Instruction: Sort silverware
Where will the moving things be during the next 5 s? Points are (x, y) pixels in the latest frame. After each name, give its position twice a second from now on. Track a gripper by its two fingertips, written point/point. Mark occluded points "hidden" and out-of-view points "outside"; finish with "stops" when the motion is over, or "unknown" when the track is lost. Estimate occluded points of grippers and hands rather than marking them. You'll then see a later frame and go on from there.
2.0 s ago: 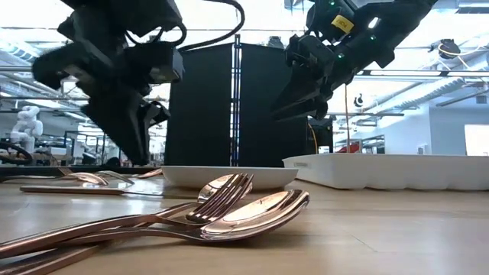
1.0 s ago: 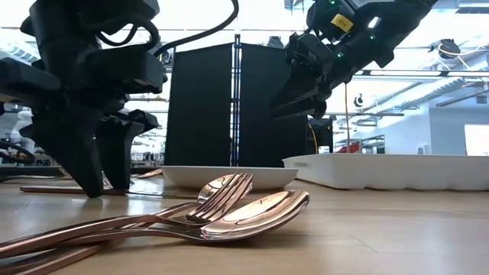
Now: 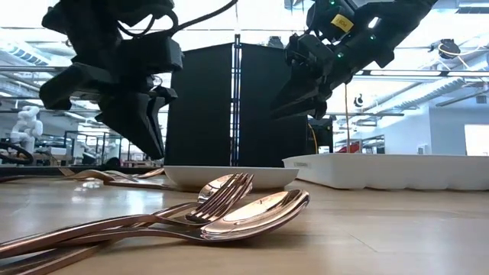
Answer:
copper table knife: (141, 186) (136, 186) (125, 187) (115, 187) (112, 193) stops
robot's left gripper: (158, 158)/(157, 159) (150, 176)/(139, 181) (147, 191)/(136, 195) (111, 202)/(109, 202) (105, 200)/(105, 200) (142, 169)/(142, 169) (71, 167)/(71, 167) (41, 150)/(41, 150) (31, 175)/(31, 175) (28, 179)/(28, 179) (29, 186)/(29, 186)
robot's right gripper: (268, 109)/(271, 118) (267, 109)/(270, 118) (267, 109)/(270, 118) (267, 109)/(270, 117) (256, 78)/(256, 91) (230, 99)/(230, 116) (147, 117)/(158, 132) (126, 118)/(141, 132) (128, 131)/(144, 143) (127, 144)/(143, 155) (127, 144)/(143, 155)

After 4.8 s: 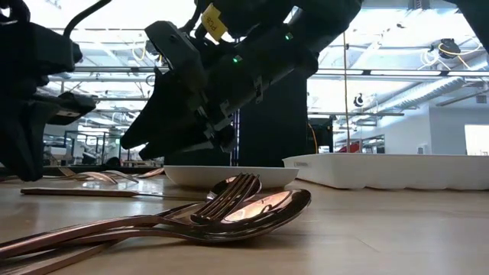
copper table knife: (112, 193) (112, 193) (112, 193) (102, 192) (96, 191) (94, 192) (96, 192) (100, 192) (109, 191) (112, 190) (139, 166)
robot's left gripper: (30, 180)/(30, 180) (28, 188)/(28, 188) (15, 200)/(15, 200) (2, 207)/(2, 207) (15, 192)/(15, 192) (27, 162)/(27, 162) (23, 184)/(23, 184) (22, 186)/(22, 186) (16, 200)/(16, 200) (31, 185)/(29, 185) (78, 98)/(69, 95)
robot's right gripper: (127, 144)/(143, 155) (127, 146)/(143, 157) (125, 187)/(142, 193) (140, 199)/(148, 197) (147, 200)/(147, 200) (119, 167)/(119, 167) (117, 164)/(117, 164) (110, 166)/(128, 169) (128, 214)/(142, 210) (144, 224)/(145, 224) (132, 166)/(133, 166)

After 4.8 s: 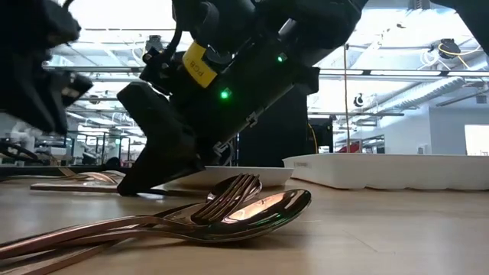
copper table knife: (113, 189) (179, 130) (244, 71) (355, 75) (371, 95) (388, 114) (405, 133) (419, 148) hidden hidden hidden
robot's left gripper: (62, 132)/(51, 131) (83, 65)/(74, 60) (87, 66)/(78, 62) (124, 40)/(119, 38) (149, 27)/(147, 26) (165, 10)/(164, 9) (169, 3)/(168, 1) (181, 15)/(181, 14) (182, 15)/(181, 14) (182, 13)/(181, 12) (181, 9)/(181, 8)
robot's right gripper: (135, 196)/(136, 196) (140, 125)/(141, 125) (252, 71)/(252, 71) (354, 80)/(353, 80) (376, 89)/(374, 90) (403, 109)/(401, 110) (433, 136)/(431, 137) (420, 151)/(418, 151) (415, 160)/(403, 164) (396, 153)/(381, 157) (325, 127)/(318, 126)

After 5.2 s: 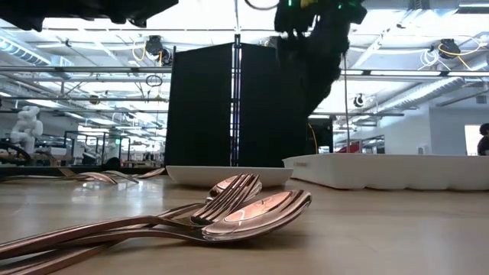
robot's left gripper: (179, 0)/outside (178, 51)/(174, 48) (157, 120)/(153, 116) (101, 148)/(99, 145) outside outside outside outside outside outside outside
robot's right gripper: (307, 113)/(305, 119) (375, 109)/(379, 119) (440, 104)/(456, 111) (337, 136)/(348, 139) (273, 138)/(278, 144) (230, 112)/(238, 122) (196, 84)/(206, 99) (195, 82)/(207, 98) (200, 88)/(211, 102) stops

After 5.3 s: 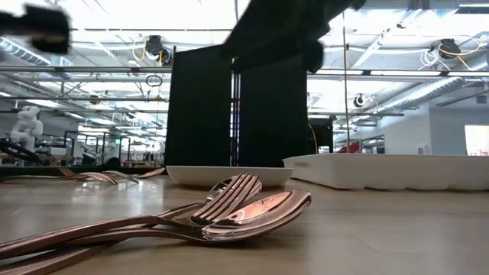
copper table knife: hidden (176, 98) (255, 72) (307, 74) (368, 82) (400, 117) (419, 140) (419, 144) hidden hidden hidden
robot's left gripper: outside (180, 100)/(176, 102) (259, 76)/(257, 79) (318, 70)/(317, 72) (374, 90)/(374, 92) (413, 112)/(412, 115) (422, 143)/(421, 146) (421, 143)/(417, 152) (420, 143)/(415, 155) (408, 94)/(404, 105) (295, 89)/(292, 91)
robot's right gripper: (226, 58)/(236, 71) (313, 39)/(323, 47) (350, 71)/(359, 72) (351, 38)/(356, 46) (387, 52)/(392, 60) (392, 48)/(397, 56) stops

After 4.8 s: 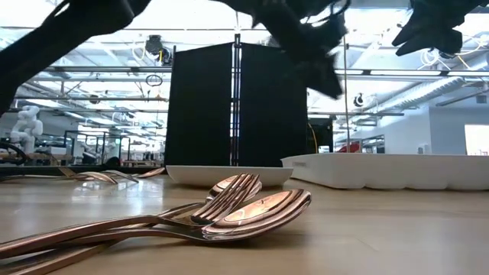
copper fork: (60, 178) (60, 178) (60, 178) (60, 178) (60, 178) (60, 178) (60, 178) (61, 177) (63, 170) (85, 127) (204, 44)
robot's left gripper: (339, 92)/(335, 98) (238, 88)/(237, 85) (196, 53)/(195, 46) (131, 135)/(131, 133) (87, 147)/(86, 149) (84, 158)/(79, 160) (68, 174)/(62, 179) (67, 184)/(64, 186) (72, 173)/(72, 173) (104, 125)/(104, 125) (217, 37)/(217, 37)
robot's right gripper: (393, 48)/(397, 56) (390, 45)/(393, 53) (345, 66)/(346, 76) (336, 71)/(335, 83) (333, 97)/(332, 105) (333, 122)/(333, 128) (334, 126)/(333, 132) (334, 126)/(333, 132) (334, 126)/(333, 132) (334, 125)/(333, 131) (313, 60)/(310, 72)

